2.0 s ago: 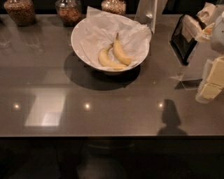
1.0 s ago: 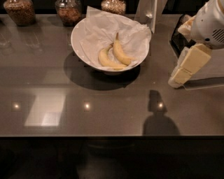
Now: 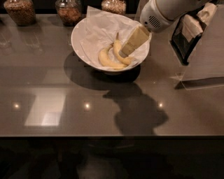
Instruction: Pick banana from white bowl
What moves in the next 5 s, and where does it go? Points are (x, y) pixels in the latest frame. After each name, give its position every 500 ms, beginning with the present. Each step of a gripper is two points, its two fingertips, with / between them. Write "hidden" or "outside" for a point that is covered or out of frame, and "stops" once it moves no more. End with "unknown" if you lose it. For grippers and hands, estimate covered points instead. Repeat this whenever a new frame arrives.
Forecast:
robot gripper: (123, 56)/(121, 51) (111, 57)/(111, 52) (110, 60)/(110, 52) (112, 64)/(113, 55) (114, 67)/(117, 57) (116, 68)/(118, 57) (117, 67)/(120, 57) (118, 65)/(120, 54) (121, 58)/(122, 48) (122, 50)/(122, 42) (119, 42)/(119, 35)

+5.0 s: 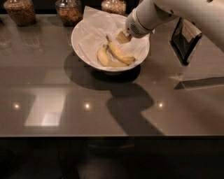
curved yellow banana: (109, 59) (109, 59) (110, 59) (111, 60) (113, 60) stops
robot gripper: (119, 42)/(119, 35) (123, 42)/(123, 35) (128, 44)/(128, 37) (131, 46)/(130, 38) (130, 44)/(129, 37) (125, 46)/(124, 38) (121, 50)/(121, 42) (121, 56)/(121, 47) (122, 59)/(123, 49) (124, 59)/(125, 50) (125, 59)/(126, 51)

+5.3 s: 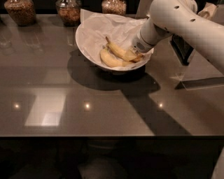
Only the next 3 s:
long-stemmed yellow banana: (123, 52) (123, 52) (124, 50) (124, 42) (121, 36) (117, 33) (118, 34)
robot gripper: (125, 59)/(127, 51) (125, 59)/(127, 50) (126, 57)/(127, 49) (125, 50)/(125, 42) (122, 43)/(123, 36) (118, 41)/(120, 33) (120, 42)/(121, 34)

